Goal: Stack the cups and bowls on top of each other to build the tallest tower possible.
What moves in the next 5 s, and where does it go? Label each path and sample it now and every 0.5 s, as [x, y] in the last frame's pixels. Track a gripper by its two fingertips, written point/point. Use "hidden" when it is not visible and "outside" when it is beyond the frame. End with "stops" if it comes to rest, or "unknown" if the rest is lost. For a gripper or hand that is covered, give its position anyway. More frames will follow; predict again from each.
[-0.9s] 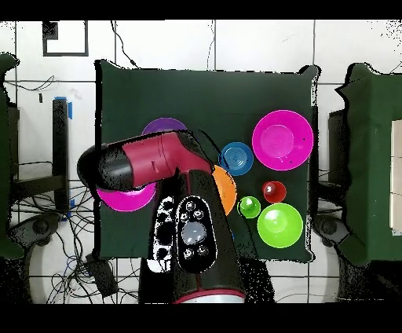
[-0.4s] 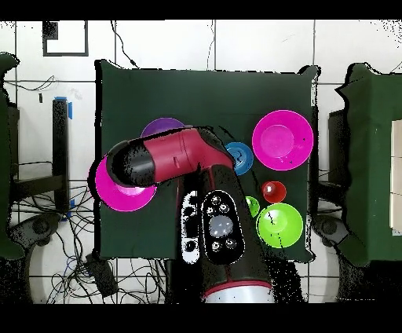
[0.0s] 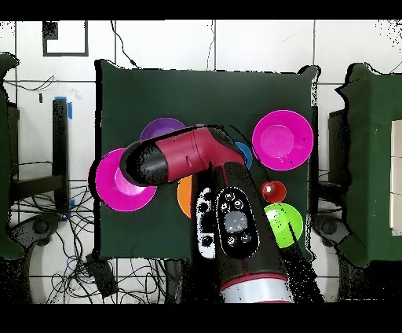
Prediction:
gripper: [174, 149]/[188, 152] [180, 150]/[193, 152] [178, 154]/[191, 156] [175, 159]/[187, 160] [172, 161]/[184, 162] [172, 161]/[184, 162] [167, 162]/[179, 162] [167, 164]/[178, 164] [168, 157]/[179, 159] [169, 150]/[181, 151] [172, 150]/[184, 151]

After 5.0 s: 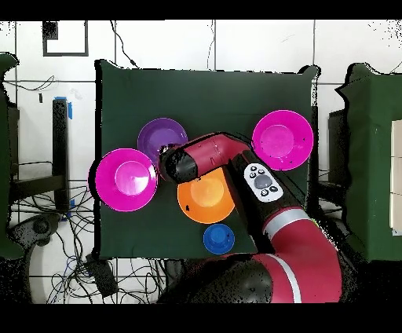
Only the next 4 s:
gripper: [172, 150]/[184, 151] [174, 151]/[186, 151] [174, 150]/[186, 150] [173, 148]/[185, 147] [180, 148]/[192, 147] [183, 148]/[195, 147] [181, 150]/[193, 149] [177, 155]/[188, 154] [178, 149]/[180, 148]

